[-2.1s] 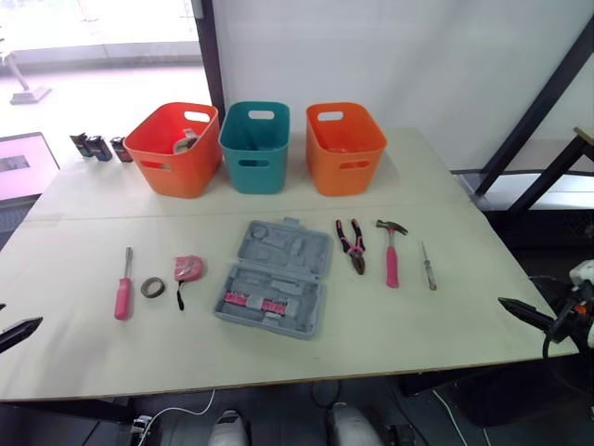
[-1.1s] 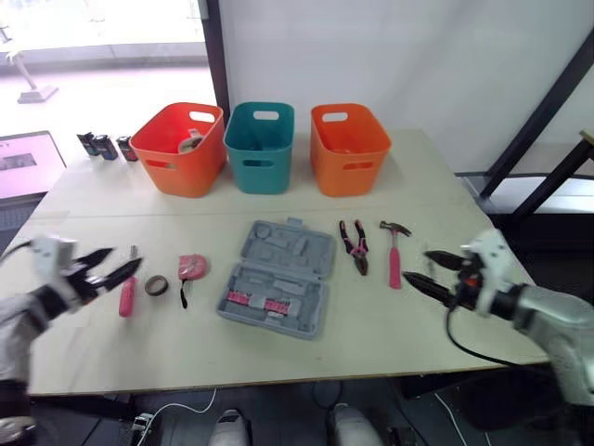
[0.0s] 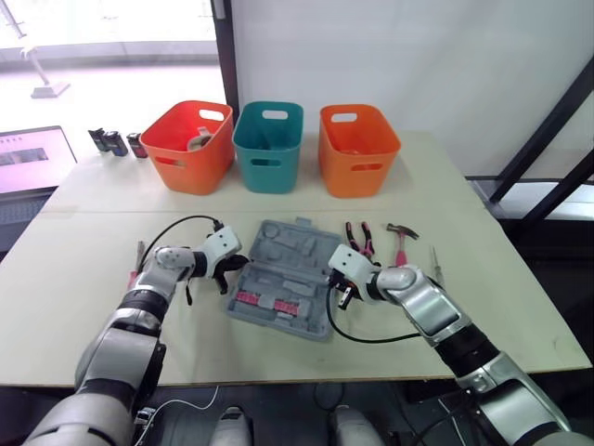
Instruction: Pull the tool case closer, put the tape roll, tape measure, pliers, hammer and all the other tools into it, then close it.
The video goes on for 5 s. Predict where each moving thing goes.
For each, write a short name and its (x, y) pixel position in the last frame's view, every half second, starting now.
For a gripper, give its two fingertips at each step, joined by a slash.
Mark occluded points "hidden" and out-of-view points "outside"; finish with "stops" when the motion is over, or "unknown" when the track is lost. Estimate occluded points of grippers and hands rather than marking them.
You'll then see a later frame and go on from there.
gray tool case: (286, 282) (280, 319) (287, 337) (291, 338) stops
left gripper: (249, 260)/(246, 258) (235, 306)/(232, 304) (240, 325)/(238, 324) (245, 327)/(242, 325) (246, 329)/(243, 327) (197, 315)/(194, 313) (91, 312)/(88, 310) (58, 325)/(43, 322) (104, 307)/(77, 295) (140, 313)/(127, 286) (162, 312)/(158, 282)
right gripper: (328, 282)/(330, 278) (324, 312)/(327, 309) (331, 323)/(333, 320) (334, 324)/(337, 322) (335, 326)/(338, 323) (390, 313)/(394, 310) (474, 303)/(489, 294) (483, 308)/(512, 286) (420, 293)/(442, 266) (345, 295)/(360, 259) (300, 296)/(312, 256)

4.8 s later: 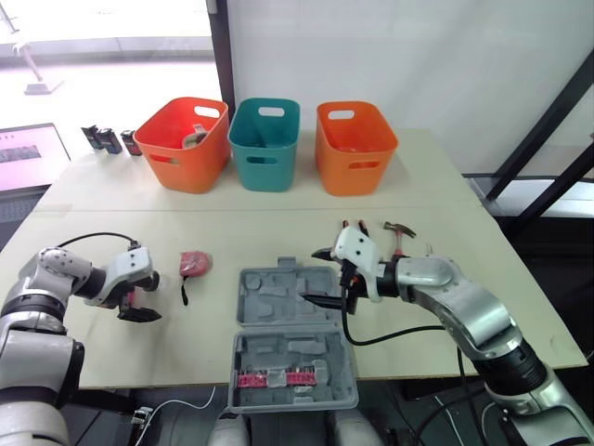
black tape roll: (154, 287) (154, 287) (153, 287) (152, 287) (154, 285) (155, 284) (182, 254) (247, 265) (251, 280) stops
left gripper: (162, 317)/(157, 281) (162, 304)/(160, 285) (166, 286)/(164, 277) (169, 274)/(167, 265) (164, 283)/(162, 276) (161, 291)/(159, 285) (188, 261)/(185, 255) (251, 272)/(249, 267) (255, 287)/(253, 281) (251, 296)/(254, 277) (250, 286)/(253, 274)
right gripper: (300, 295)/(311, 255) (301, 297)/(314, 257) (302, 298)/(316, 259) (303, 301)/(317, 262) (302, 302)/(317, 264) (302, 304)/(317, 266) (299, 303)/(315, 264) (290, 298)/(305, 259) stops

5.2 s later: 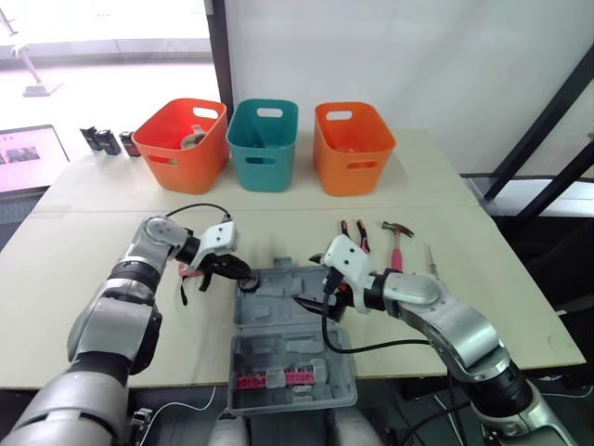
left gripper: (251, 277)/(251, 272) (254, 272)/(255, 268) (253, 275)/(254, 271) (253, 278)/(255, 267) (253, 282)/(255, 264) (254, 285)/(256, 268) (254, 292)/(256, 274) (254, 292)/(254, 274) (254, 290)/(252, 271) (244, 282)/(241, 264) (169, 267)/(159, 250)
right gripper: (292, 297)/(308, 259) (292, 297)/(308, 259) (291, 298)/(307, 260) (291, 298)/(307, 260) (292, 299)/(308, 261) (293, 300)/(309, 262) (294, 301)/(310, 263) (294, 301)/(310, 263) (294, 301)/(310, 263) (306, 298)/(323, 261) (379, 290)/(402, 260)

